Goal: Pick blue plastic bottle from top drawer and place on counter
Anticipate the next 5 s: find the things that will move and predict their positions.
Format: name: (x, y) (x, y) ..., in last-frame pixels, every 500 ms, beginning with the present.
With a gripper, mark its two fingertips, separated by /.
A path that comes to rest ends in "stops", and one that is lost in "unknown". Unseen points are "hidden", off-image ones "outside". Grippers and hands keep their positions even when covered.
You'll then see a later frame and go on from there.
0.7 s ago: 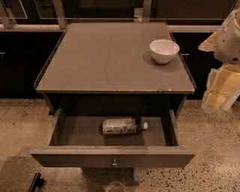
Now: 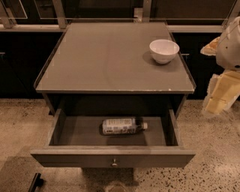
blue plastic bottle with white label: (123, 126) (123, 126) (123, 126) (123, 126) (123, 126) (123, 126) (123, 126) (123, 126) (123, 126) (122, 124) (116, 125)
robot gripper with yellow fingers: (207, 114)/(201, 52) (190, 135)/(193, 75) (172, 157)/(184, 99) (157, 169)/(175, 115) (149, 164)/(168, 117) (140, 155)/(159, 116) (129, 144)/(147, 109) (121, 139)/(139, 106) (115, 142)/(136, 110) (110, 146)/(135, 115) (111, 142)/(130, 119)

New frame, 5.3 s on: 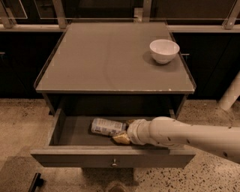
blue plastic bottle with white label: (112, 128) (112, 126) (113, 121) (117, 113) (126, 104) (129, 93) (123, 77) (109, 69) (102, 68) stops
robot gripper with yellow fingers: (113, 138)/(126, 122) (114, 136)/(126, 122) (116, 131)/(128, 117) (121, 124)/(133, 109) (130, 116)/(143, 101) (135, 106)/(147, 90) (130, 90)/(142, 74) (115, 80)/(127, 66) (107, 79)/(119, 66) (106, 82)/(121, 64) (106, 85)/(124, 61)

